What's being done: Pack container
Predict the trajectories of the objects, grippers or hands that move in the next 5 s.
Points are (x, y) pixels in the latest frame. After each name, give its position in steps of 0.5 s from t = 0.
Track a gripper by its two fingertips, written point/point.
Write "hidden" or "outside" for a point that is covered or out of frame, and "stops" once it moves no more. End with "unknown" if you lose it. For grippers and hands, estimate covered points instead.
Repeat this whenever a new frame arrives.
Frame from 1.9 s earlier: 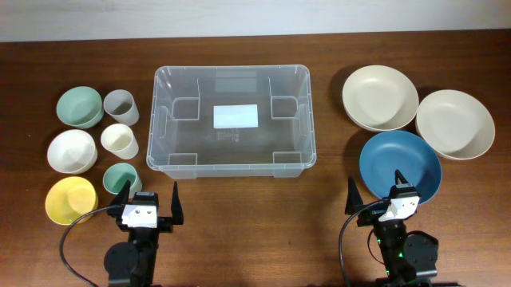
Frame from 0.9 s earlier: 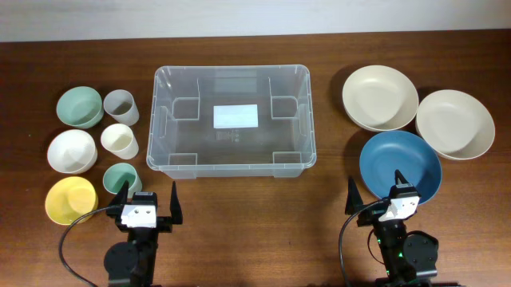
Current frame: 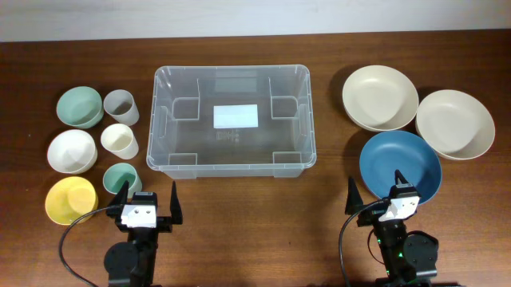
robot's right gripper: (351, 177)/(392, 172) (350, 177)/(392, 172) (353, 174)/(395, 167) (357, 150)/(401, 150) (414, 151)/(446, 183) (433, 164)/(456, 200) (427, 171)/(449, 204) (413, 174)/(433, 204) (411, 173)/(430, 202) (414, 180)/(425, 197) (415, 188)/(419, 195)

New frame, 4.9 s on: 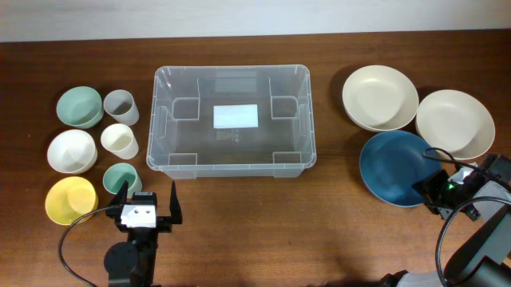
large blue bowl: (400, 168) (395, 167) (394, 151) (397, 110) (323, 83) (231, 93) (215, 106) (210, 117) (208, 121) (207, 123) (209, 126)
robot's right gripper: (415, 186)/(420, 195) (414, 196)/(414, 196) (402, 196)/(402, 196) (430, 165)/(430, 165) (345, 97)/(345, 97) (256, 107)/(256, 107) (250, 119)/(250, 119) (243, 128)/(243, 128) (242, 130)/(244, 131) (238, 132)/(241, 134) (232, 132)/(241, 137)

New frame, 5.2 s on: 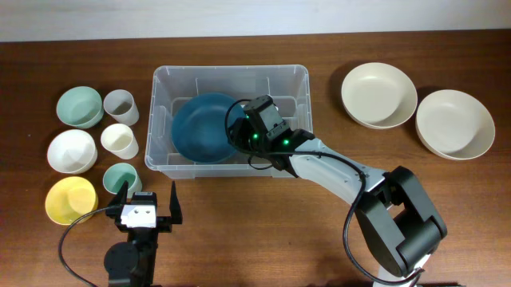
robot's right gripper: (229, 131)/(243, 138) (231, 129)/(247, 137) (252, 86)/(286, 94) (454, 76)/(485, 113) (474, 139)/(487, 177) (468, 138)/(480, 174) (459, 139)/(472, 172) (457, 138)/(471, 171) (459, 144)/(468, 166) (462, 150)/(467, 161) (474, 164)/(474, 165)

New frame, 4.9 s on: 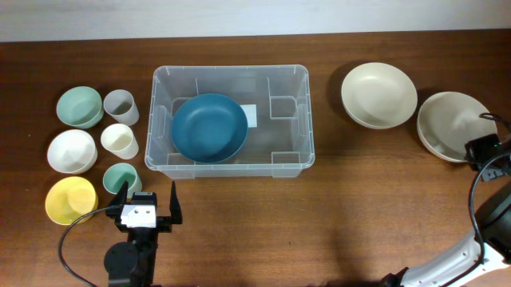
large cream bowl: (457, 127) (482, 119) (443, 55) (245, 65) (214, 93) (204, 106) (207, 110) (206, 113) (206, 118) (205, 123) (206, 125)
robot's right gripper: (470, 160)/(470, 160) (509, 160)/(509, 160) (455, 73)/(455, 73) (261, 77)/(261, 77) (237, 100)/(237, 100) (241, 113)/(241, 113) (243, 114)/(243, 114) (242, 116)/(242, 116) (242, 120)/(242, 120) (239, 124)/(239, 124) (237, 124)/(240, 124)

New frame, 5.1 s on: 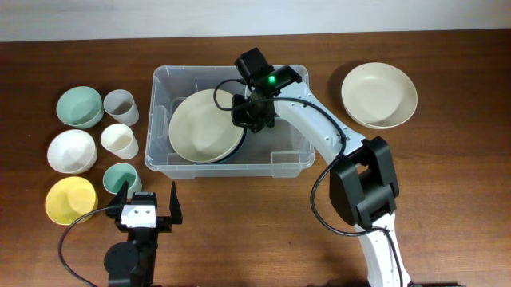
large cream bowl: (379, 96) (379, 96) (379, 96) (379, 96) (379, 96) (379, 96) (379, 96) (379, 96) (376, 96) (370, 85) (367, 48)
robot's right gripper: (237, 124)/(240, 124) (226, 120)/(247, 123) (226, 118)/(253, 123) (248, 83)/(280, 86) (411, 45)/(446, 74) (389, 91)/(417, 117) (378, 109)/(402, 134) (376, 108)/(400, 133) (379, 117)/(393, 131) (385, 119)/(385, 119) (403, 52)/(403, 52)

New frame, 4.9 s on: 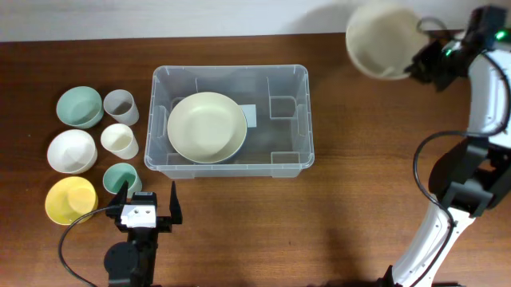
large cream bowl: (388, 41) (283, 76) (200, 106) (202, 115) (201, 121) (204, 124) stops
robot's right gripper: (405, 67)/(405, 67) (275, 68)/(275, 68) (237, 111)/(237, 111) (237, 121)/(238, 121) (235, 122)/(236, 122) (229, 123)/(239, 124) (219, 121)/(247, 125) (216, 115)/(244, 118) (228, 101)/(232, 101) (229, 96)/(229, 96) (231, 104)/(231, 104)

